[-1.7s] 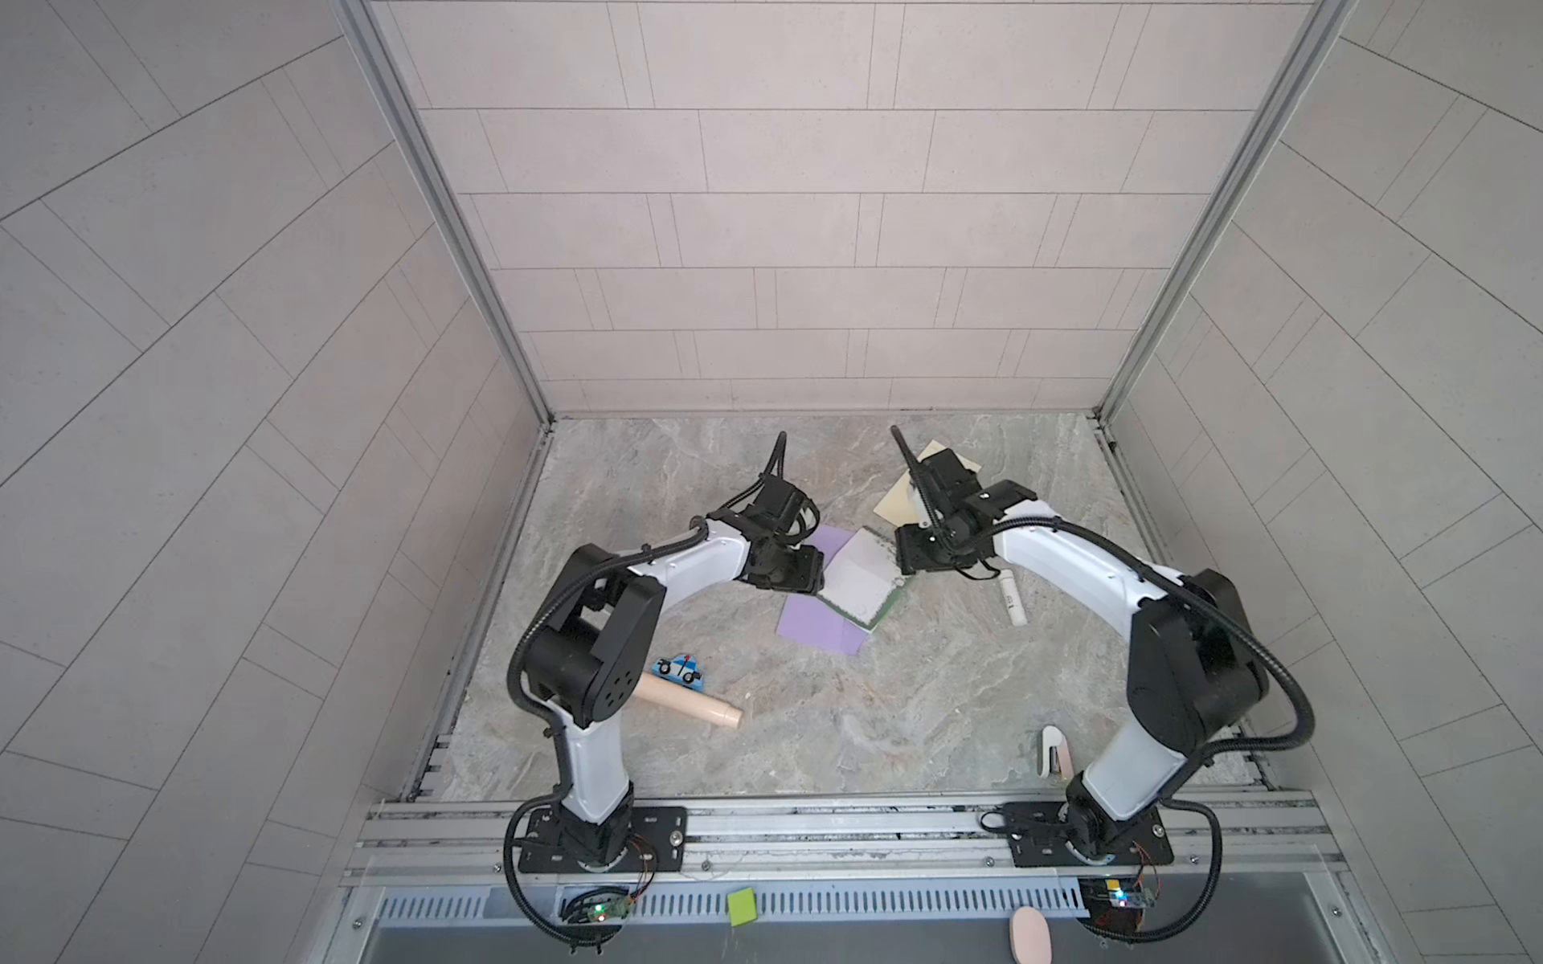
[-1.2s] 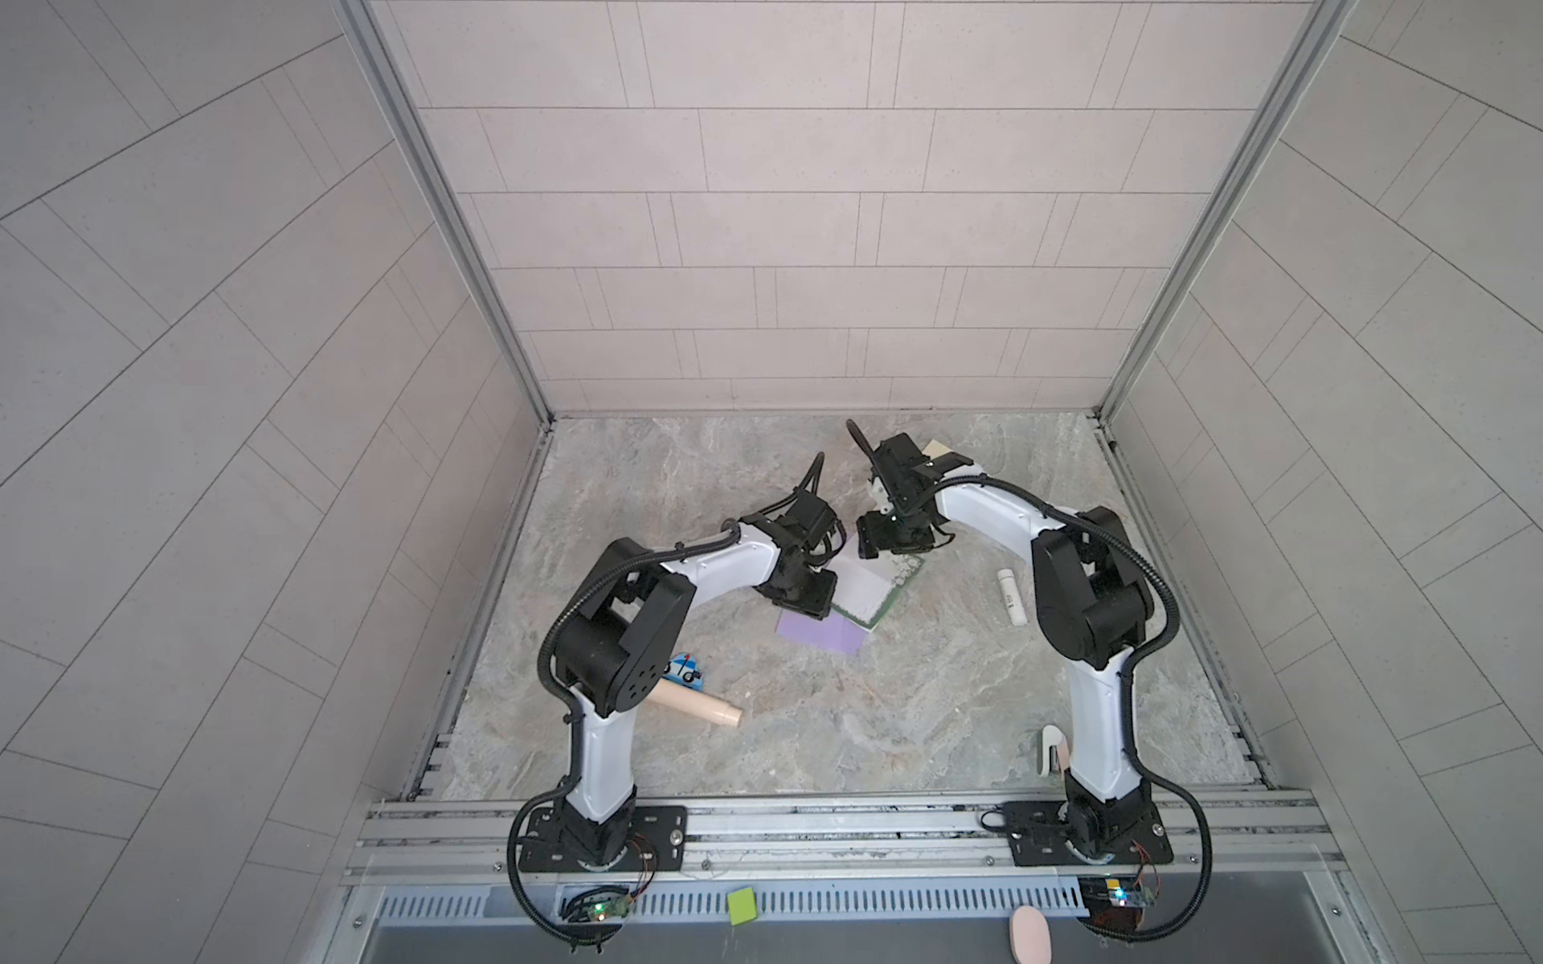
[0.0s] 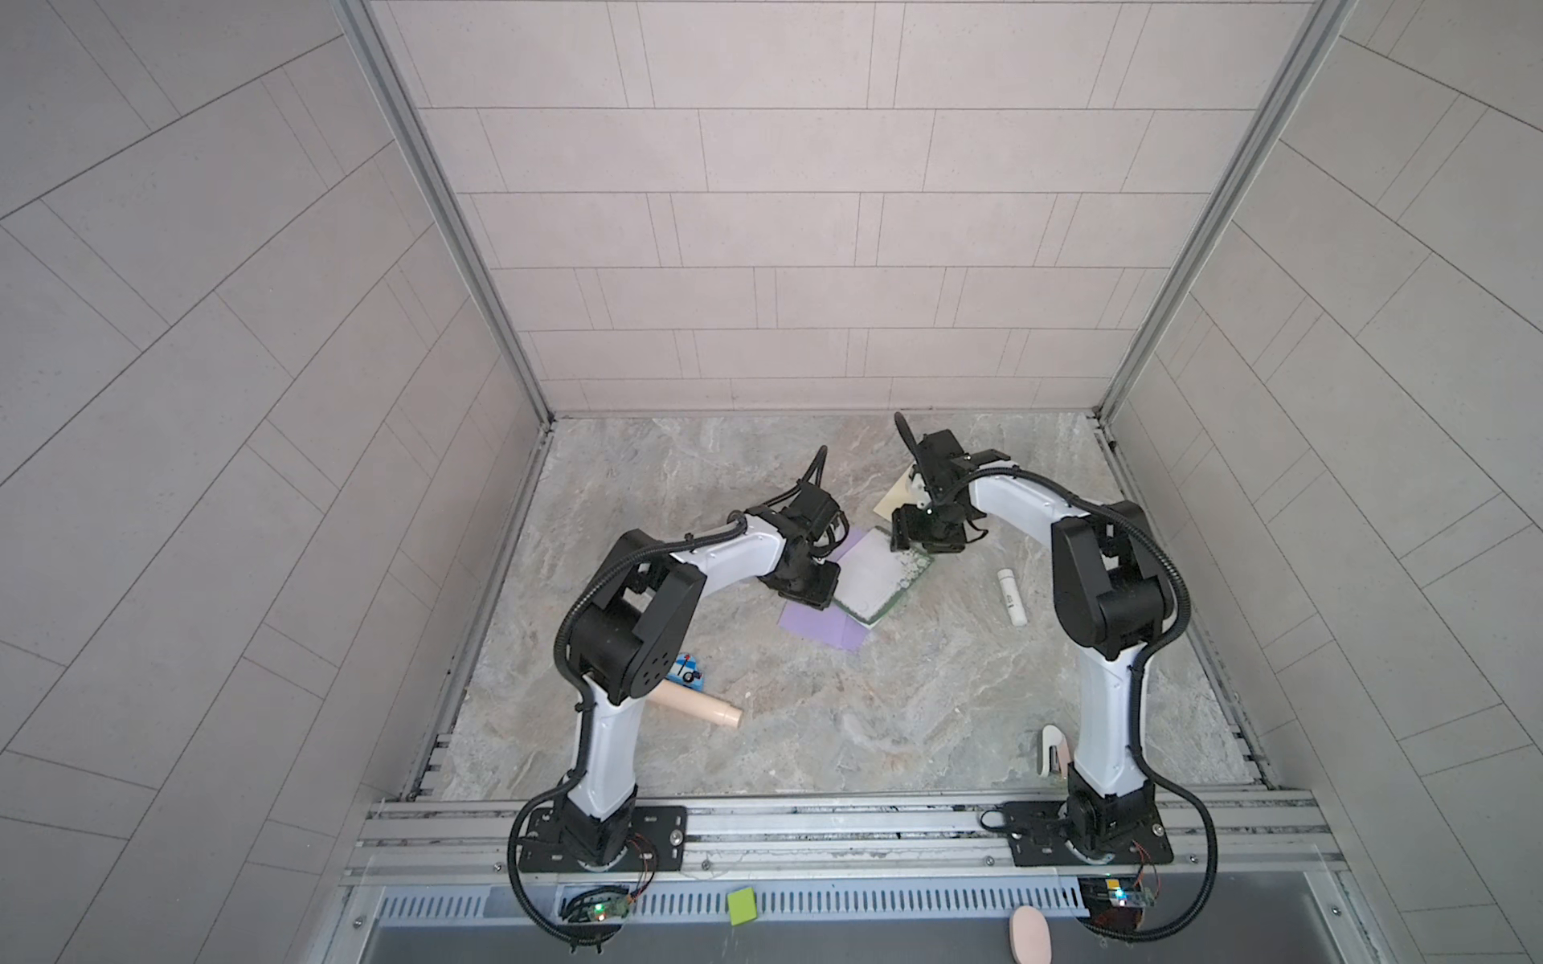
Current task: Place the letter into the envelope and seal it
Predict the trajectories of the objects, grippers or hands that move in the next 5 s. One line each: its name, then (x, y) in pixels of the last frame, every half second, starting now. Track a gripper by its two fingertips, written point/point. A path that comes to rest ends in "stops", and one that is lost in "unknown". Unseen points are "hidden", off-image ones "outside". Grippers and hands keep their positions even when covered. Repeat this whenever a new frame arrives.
purple envelope: (837, 590) (841, 586) (844, 583) (847, 583) (866, 589) (879, 592) (880, 590) (878, 589) (870, 586) stops
white floral letter card: (878, 576) (879, 577) (882, 576) (893, 564) (891, 591) (884, 611) (879, 609) (875, 607) (864, 607) stops
left gripper: (825, 607)/(834, 598) (830, 610)/(838, 600) (835, 606)/(842, 597) (838, 578)/(845, 568) (819, 571)/(825, 560) (822, 589)/(828, 579) (843, 611)/(851, 603) stops
right gripper: (911, 552)/(892, 545) (905, 563)/(892, 555) (900, 569)/(893, 562) (905, 560)/(897, 551) (873, 597)/(865, 588) (860, 616)/(852, 606) (875, 605)/(868, 595) stops

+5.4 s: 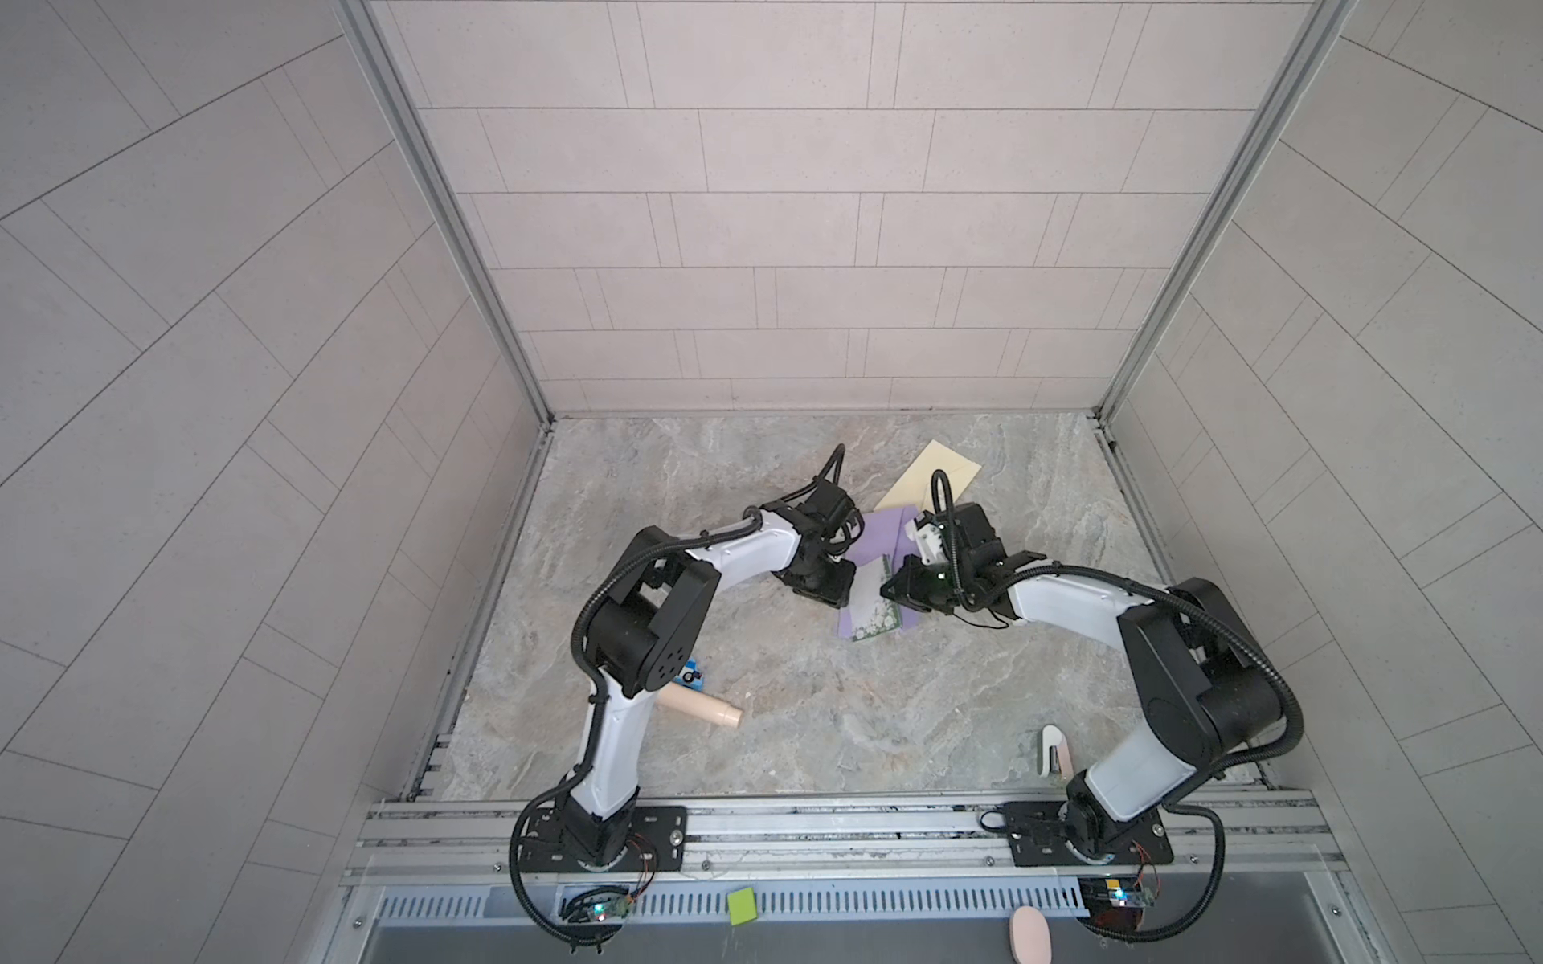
purple envelope: (882, 571) (885, 562) (880, 562) (882, 557) (909, 566) (897, 564) (885, 562) (877, 568) (869, 590) (860, 610) (859, 611)
white floral letter card: (870, 598) (878, 593) (873, 593) (885, 593) (899, 593) (889, 593) (879, 593) (880, 595) (898, 595) (908, 598) (906, 607)
left gripper: (841, 607)/(849, 600) (837, 569)/(839, 562) (839, 552)/(844, 545) (837, 564)/(839, 557) (813, 588)/(817, 581) (826, 569)/(829, 562) (839, 550)/(841, 543) (840, 552)/(842, 545) (829, 575)/(832, 567) (820, 591)/(825, 584) (820, 592)/(825, 585)
right gripper: (885, 598)/(880, 590) (890, 588)/(885, 583) (887, 588)/(882, 583) (899, 588)/(894, 583) (911, 590)/(907, 586) (902, 589)/(897, 585) (893, 588)/(888, 584) (895, 591)/(890, 586) (910, 590)/(905, 584) (921, 593)/(916, 588) (921, 604)/(915, 598)

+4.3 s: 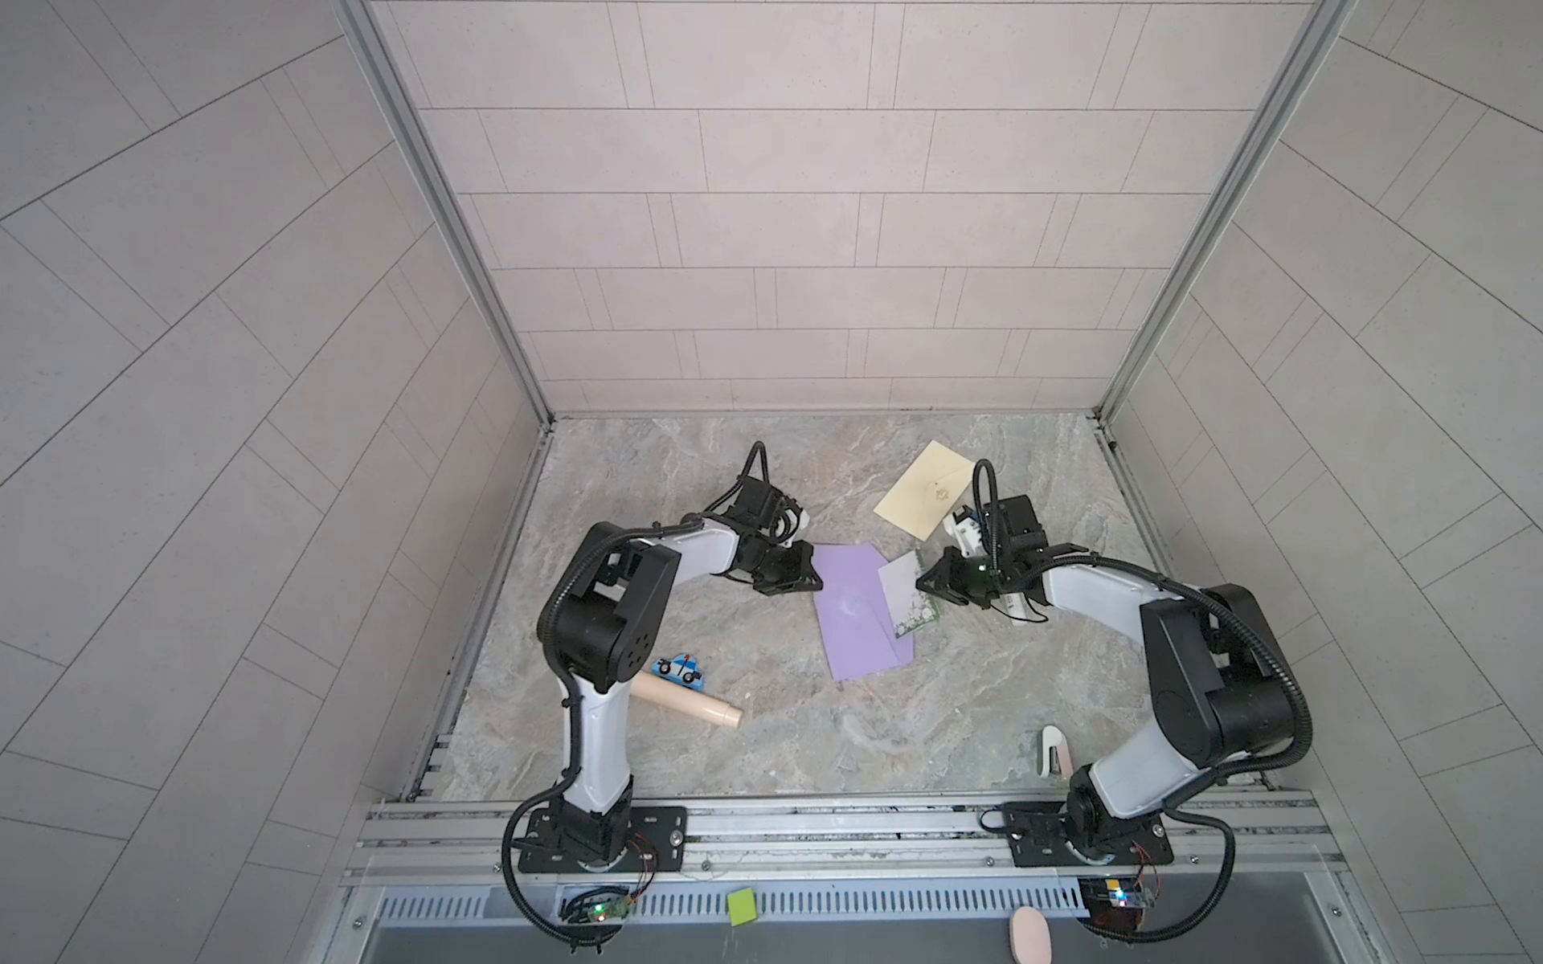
white floral letter card: (909, 593) (907, 603) (905, 613) (902, 621) (897, 621) (897, 612) (894, 603) (887, 600) (880, 610) (875, 611) (861, 608)
right gripper: (921, 588)/(916, 583) (921, 599)/(915, 593) (921, 610)/(914, 603) (919, 619)/(911, 612) (913, 621)/(906, 614) (911, 613)/(904, 606) (904, 606)/(897, 599) (887, 601)/(881, 594) (876, 604)/(871, 597) (864, 614)/(857, 607) (846, 610)/(840, 602)

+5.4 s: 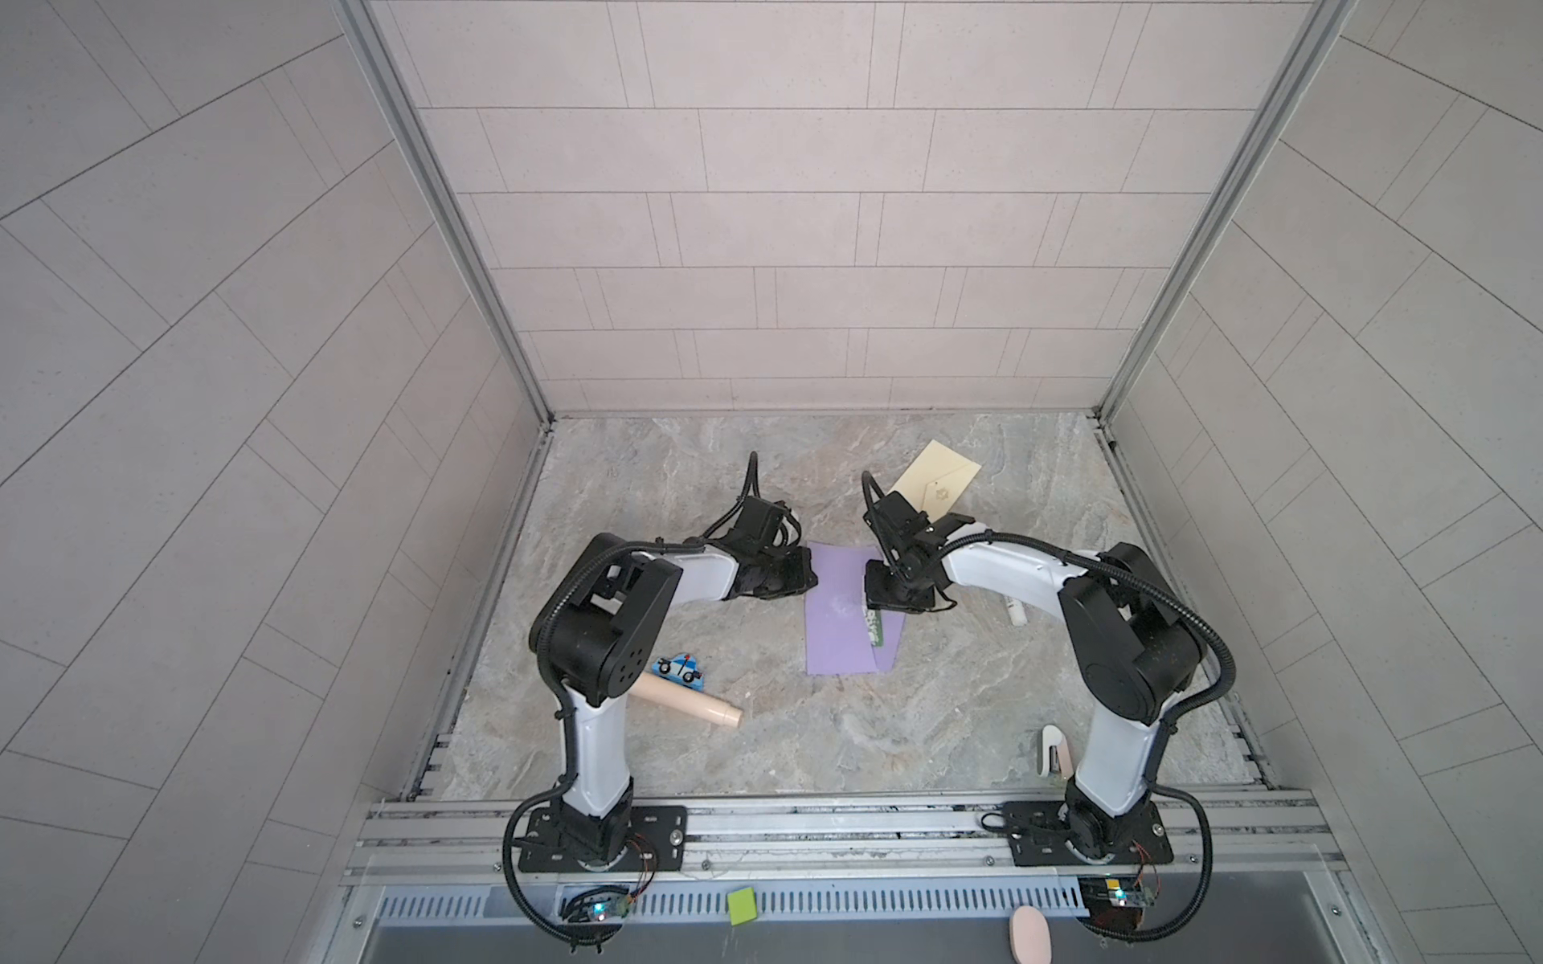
purple envelope: (851, 607) (851, 607) (837, 600) (818, 594) (817, 594) (827, 598) (840, 607) (847, 613) stops
white floral letter card: (861, 610) (861, 612) (843, 605) (822, 600) hidden hidden hidden hidden hidden hidden hidden
white glue stick: (1013, 598) (1013, 598) (1013, 598) (1013, 598) (1013, 598) (1013, 598) (1013, 598) (1004, 597) (992, 596) (926, 571) (873, 542)
left gripper: (815, 588)/(820, 578) (822, 583)/(829, 571) (825, 581)/(832, 569) (824, 580)/(831, 568) (827, 579)/(834, 566) (837, 585)/(844, 570) (837, 599)/(844, 582) (839, 600)/(848, 584) (842, 597)/(853, 582) (865, 578)/(880, 566) (865, 574)/(882, 562)
right gripper: (873, 610)/(865, 602) (870, 615)/(863, 607) (849, 607)/(843, 600) (823, 602)/(818, 594) (828, 594)/(822, 586) (887, 587)/(876, 575) (988, 597)/(967, 587) (1009, 595)/(987, 586) (1000, 589)/(981, 581) (931, 564)/(919, 549) (880, 542)/(865, 525)

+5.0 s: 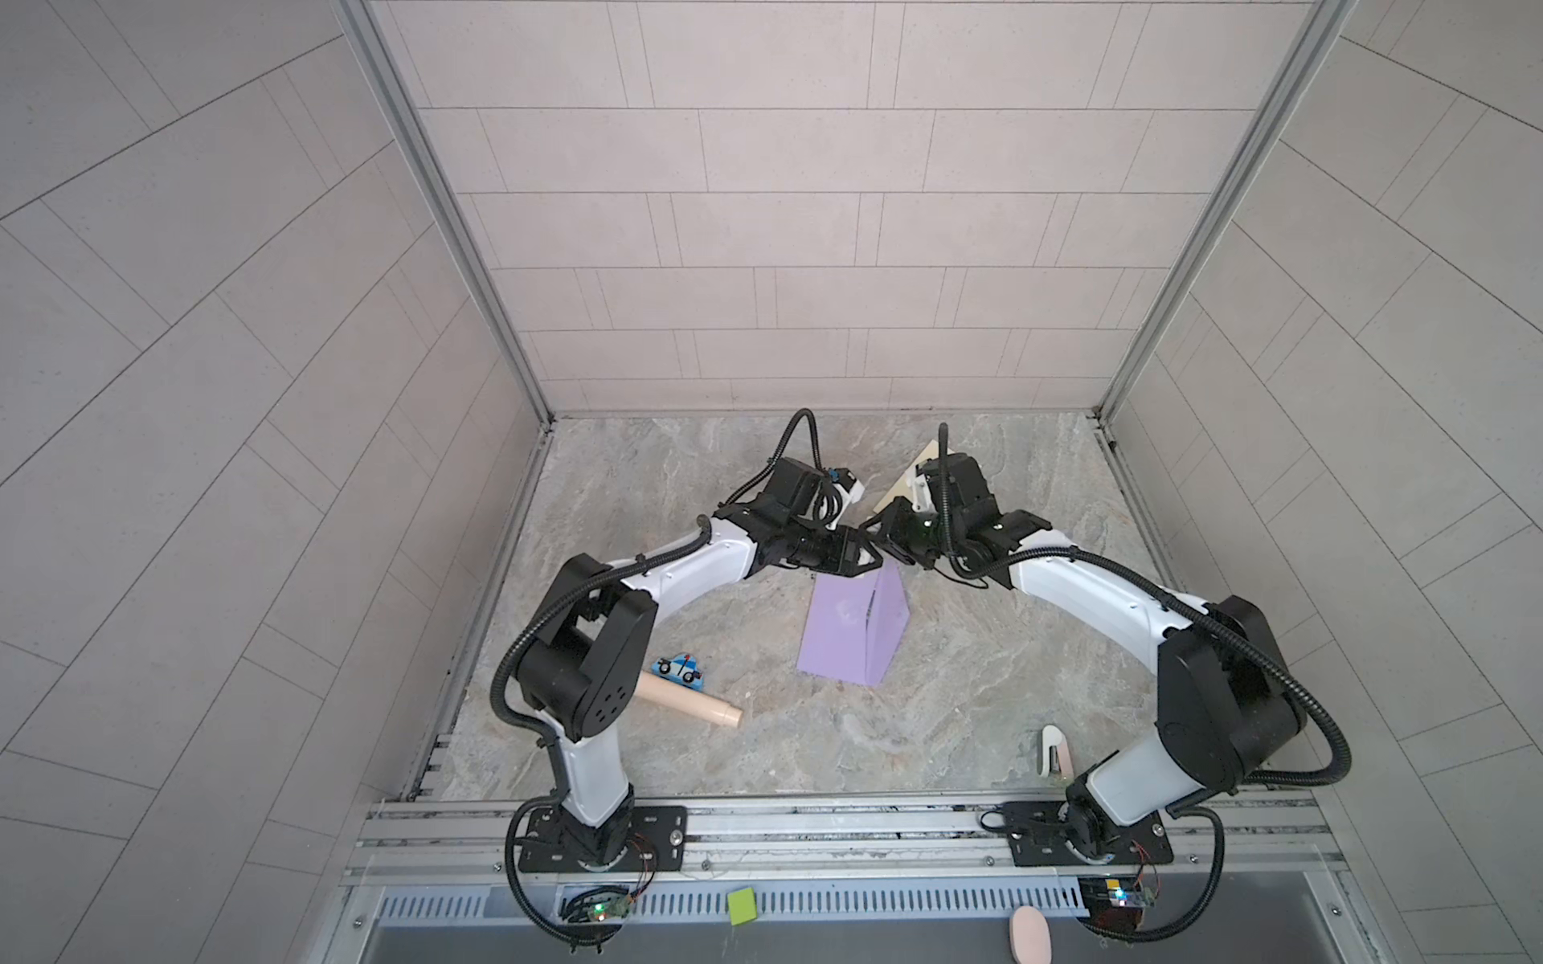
white glue stick: (873, 542) (863, 542) (857, 549) (854, 556) (851, 557) (852, 563) (853, 569) (857, 570) (865, 574) hidden hidden
left gripper: (865, 574)/(882, 562) (851, 586)/(865, 576) (847, 600)/(862, 590) (846, 614)/(861, 602) (845, 610)/(860, 600) (846, 612)/(861, 603) (846, 616)/(861, 606) (835, 598)/(847, 589) (811, 568)/(818, 559) (811, 584)/(818, 577) (821, 591)/(828, 584)
right gripper: (880, 542)/(865, 525) (875, 540)/(863, 525) (868, 561)/(856, 549) (863, 586)/(849, 574) (864, 585)/(851, 577) (863, 581)/(849, 571) (863, 579)/(849, 570) (867, 576)/(853, 566) (866, 574)/(854, 565) (848, 594)/(835, 585) (849, 603)/(835, 593)

